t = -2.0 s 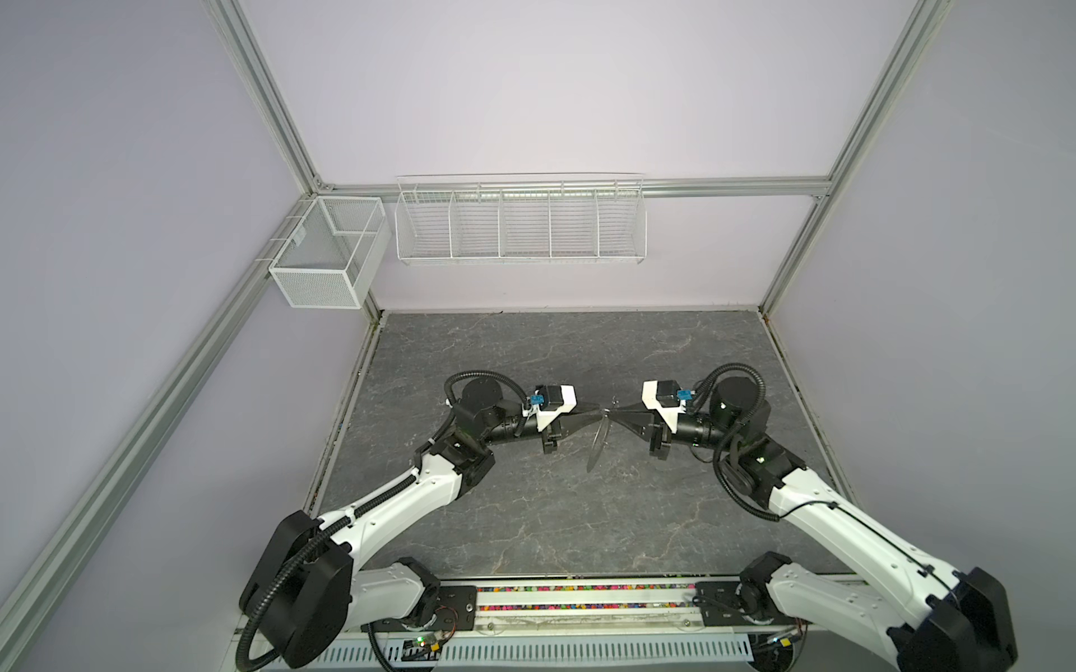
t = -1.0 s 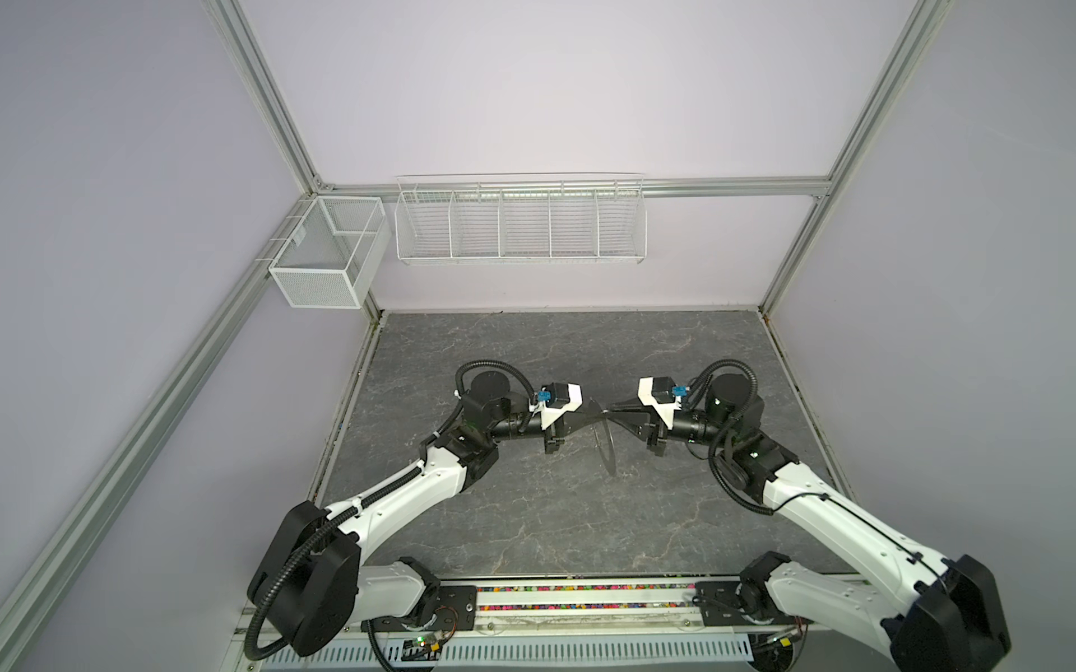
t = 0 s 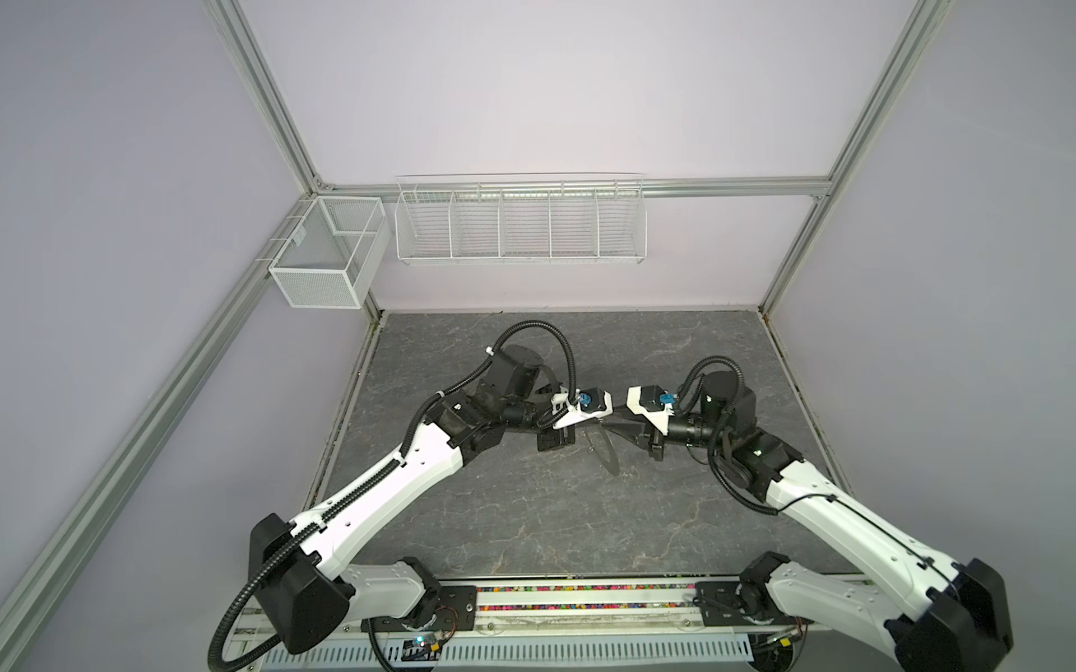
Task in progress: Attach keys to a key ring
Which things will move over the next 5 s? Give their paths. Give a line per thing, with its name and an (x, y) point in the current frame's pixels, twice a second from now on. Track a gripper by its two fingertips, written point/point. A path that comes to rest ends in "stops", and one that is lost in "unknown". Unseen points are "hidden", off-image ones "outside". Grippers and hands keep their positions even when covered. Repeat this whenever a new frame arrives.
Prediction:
metal key ring plate: (602, 447) (597, 446) (584, 442) (584, 441) (585, 441) (588, 438) (587, 442) (580, 445) (575, 452) stops
robot's left gripper: (595, 420)/(596, 421) (595, 420)/(596, 421) (581, 417)/(581, 418) (579, 417)/(579, 418) (579, 419)/(579, 420) (581, 417)/(581, 418) (581, 418)/(581, 418) (581, 418)/(581, 419) (575, 426)/(575, 427) stops
robot's right gripper: (603, 425)/(605, 413) (603, 426)/(607, 411) (655, 412)/(676, 405) (698, 422)/(715, 424) (689, 427)/(702, 427) (693, 436)/(702, 436) (694, 437)/(694, 437) (665, 449)/(666, 449) (636, 469)/(636, 468) (622, 465)/(623, 464) (614, 467)/(623, 461)

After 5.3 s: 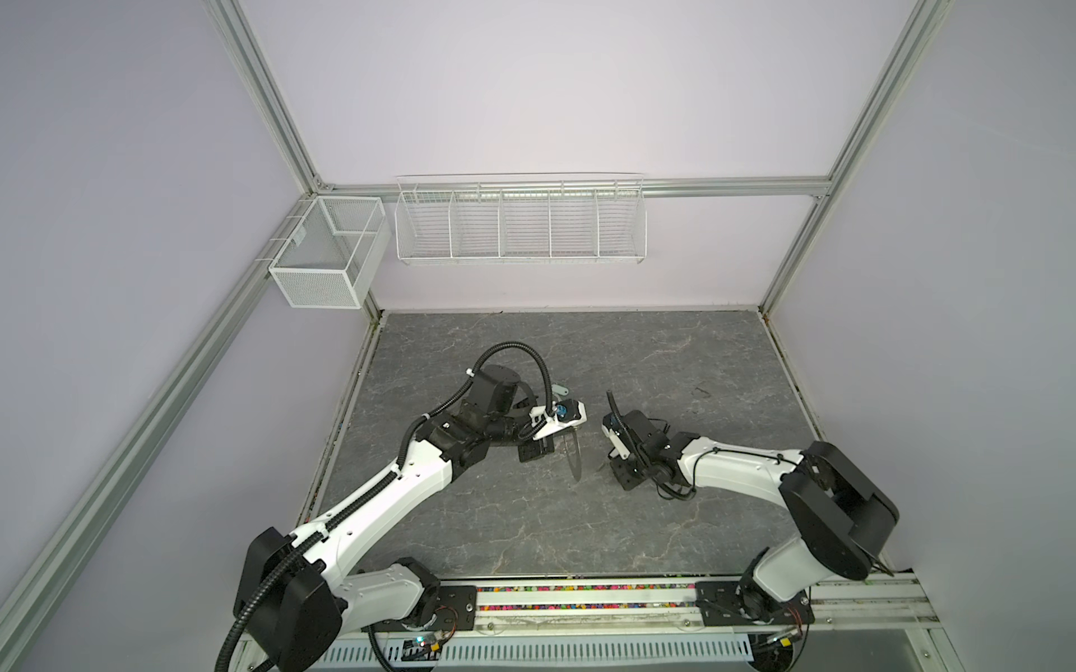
metal key ring plate: (572, 452) (574, 454) (575, 456) (574, 459) (573, 465) (580, 467) (587, 466) (590, 467) (594, 469) stops
robot's left gripper: (571, 428)/(571, 429) (570, 430)/(571, 431) (571, 430)/(571, 431) (571, 430)/(571, 431) (568, 435)/(568, 436) (573, 440)/(573, 441) (586, 449)/(586, 450) (592, 452)/(592, 453) stops
robot's right gripper: (617, 470)/(626, 464) (614, 464)/(620, 460) (614, 461)/(617, 459) (620, 464)/(621, 463) (610, 447)/(610, 447) (612, 447)/(612, 447) (615, 438)/(615, 438) (607, 442)/(608, 441) (604, 450)/(604, 450) stops

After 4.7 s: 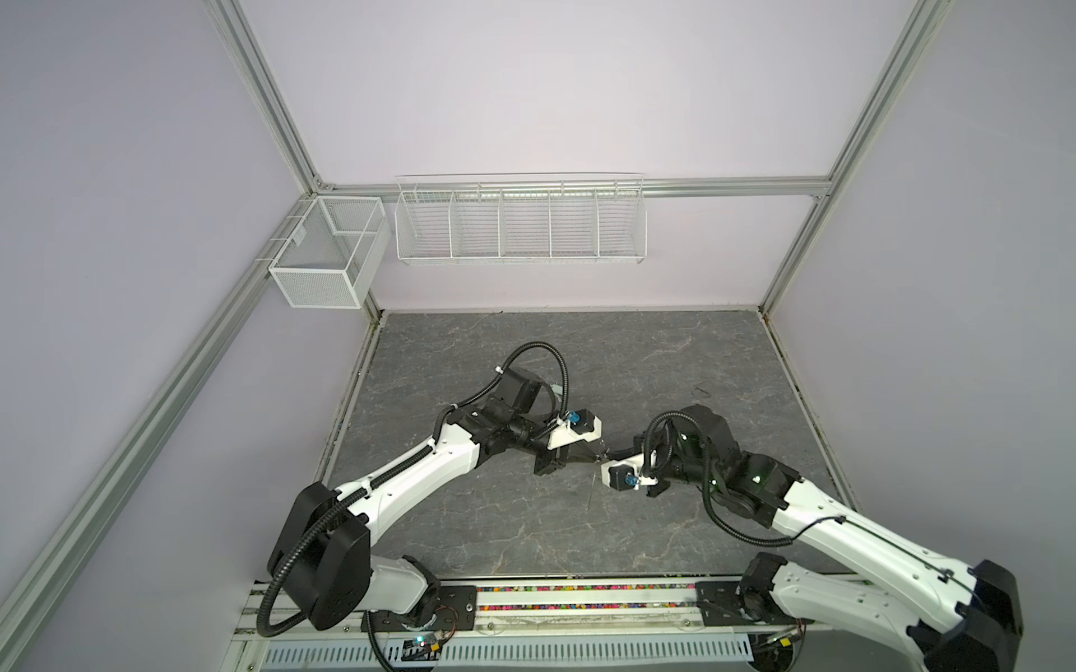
metal key ring plate: (595, 474) (595, 475) (597, 475) (596, 477) (597, 475) (600, 463) (602, 450) stops
key with black tag: (605, 457) (605, 457) (605, 457) (604, 458) (603, 455) (603, 443) (604, 427) stops
robot's left gripper: (594, 457)/(594, 458) (595, 459)/(595, 460) (595, 460)/(595, 461) (595, 461)/(595, 462) (594, 457)/(594, 458) (596, 442)/(596, 443) (599, 418)/(599, 419) (599, 414)/(599, 415) (598, 413)/(598, 414) (598, 413)/(598, 414) (584, 402)/(588, 421)
robot's right gripper: (608, 456)/(608, 455) (607, 454)/(607, 454) (606, 457)/(606, 456) (607, 458)/(607, 457) (610, 458)/(610, 457) (610, 446)/(610, 437) (618, 429)/(623, 414) (607, 423)/(612, 411) (606, 419)/(609, 411) (606, 416)/(606, 414) (612, 420)/(612, 419)

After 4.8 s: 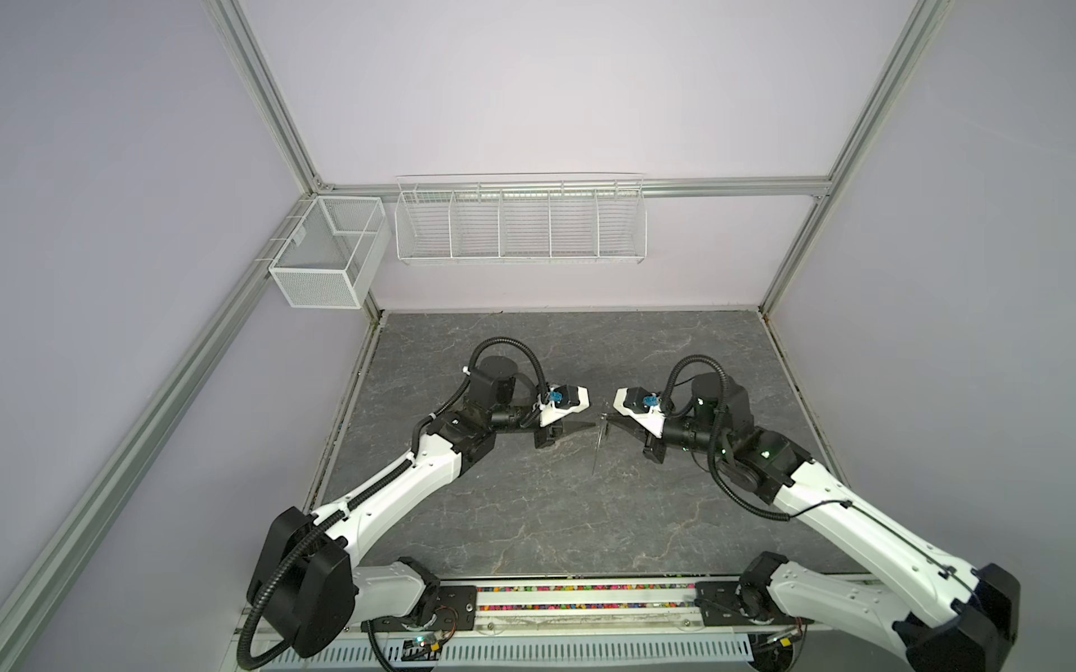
robot's left gripper: (591, 406)/(593, 424) (594, 413)/(596, 432) (602, 419)/(602, 434) (605, 424)/(605, 432) (607, 428)/(607, 429) (606, 424)/(607, 425) (609, 416)/(609, 417) stops

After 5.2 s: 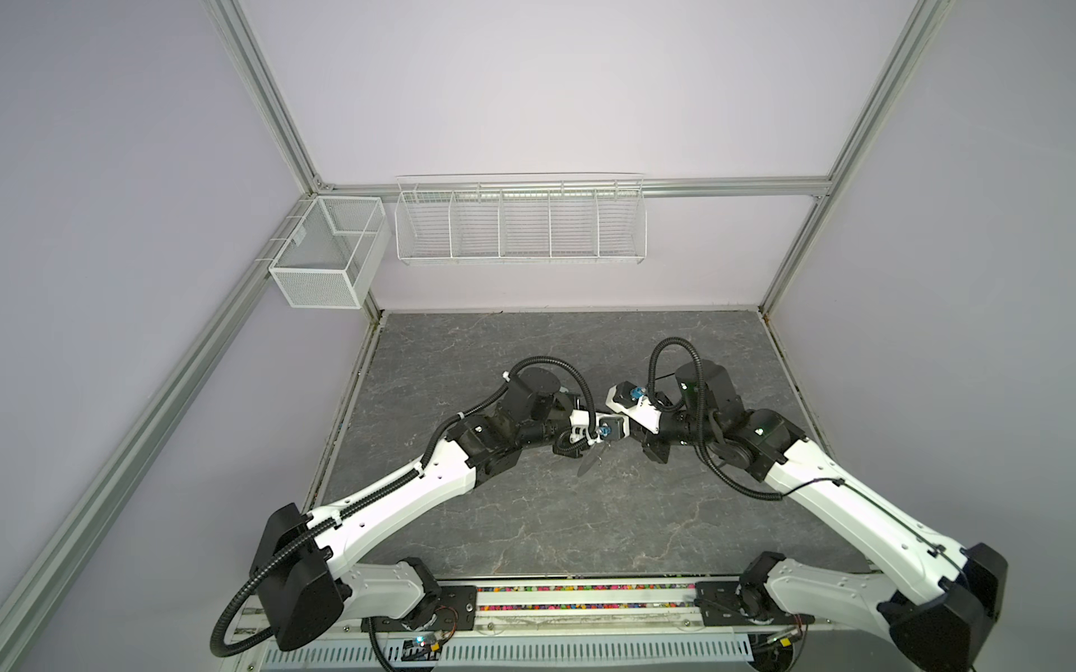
metal key ring plate: (595, 449) (605, 450) (607, 447) (602, 430) (607, 420) (605, 415) (604, 408) (603, 402) (604, 391) (611, 397) (614, 411)
key with black tag: hidden hidden hidden (612, 408) (615, 396) (615, 391) (614, 385) (613, 379) (612, 370) (607, 380) (612, 392)
robot's left gripper: (607, 413)/(608, 423) (611, 419)/(611, 421) (612, 425)/(612, 426) (608, 401)/(608, 402) (611, 386)/(612, 387) (613, 381)/(613, 382) (613, 376)/(613, 377) (614, 366)/(614, 367) (612, 354)/(613, 355) (611, 377)/(612, 378) (615, 390)/(615, 391)
robot's right gripper: (613, 427)/(613, 426) (614, 426)/(615, 425) (618, 429)/(624, 415) (626, 424)/(633, 411) (617, 415)/(625, 401) (611, 399)/(619, 386) (618, 387)/(621, 383) (623, 384)/(623, 383) (616, 388)/(623, 379) (636, 403)/(642, 392) (637, 401)/(642, 391)

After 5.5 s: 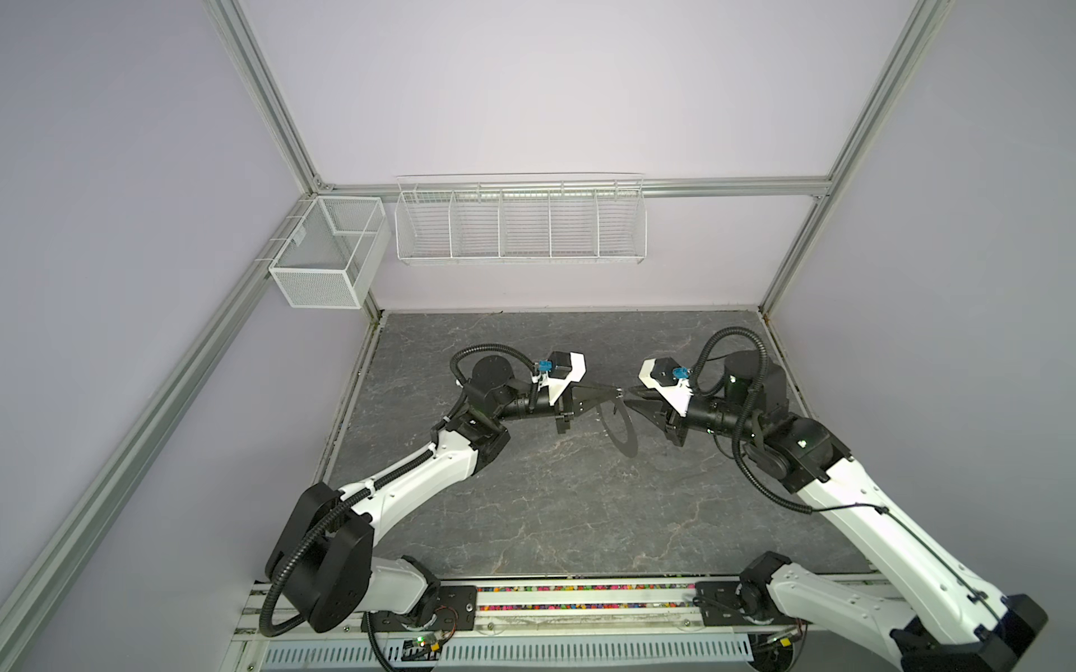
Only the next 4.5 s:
robot's left gripper: (616, 391)/(616, 392) (616, 392)/(616, 393) (616, 394)/(616, 395) (599, 379)/(605, 400) (606, 394)/(609, 413) (609, 396)/(611, 409) (613, 404)/(613, 410) (616, 412)/(616, 413) (616, 396)/(616, 397) (622, 382)/(623, 383)
robot's right gripper: (625, 402)/(629, 391) (622, 400)/(624, 392) (623, 397)/(623, 396) (623, 405)/(623, 404) (620, 412)/(621, 411) (618, 413)/(618, 412) (618, 415)/(618, 415) (618, 419)/(622, 406) (638, 409)/(650, 390) (625, 400)/(636, 381)

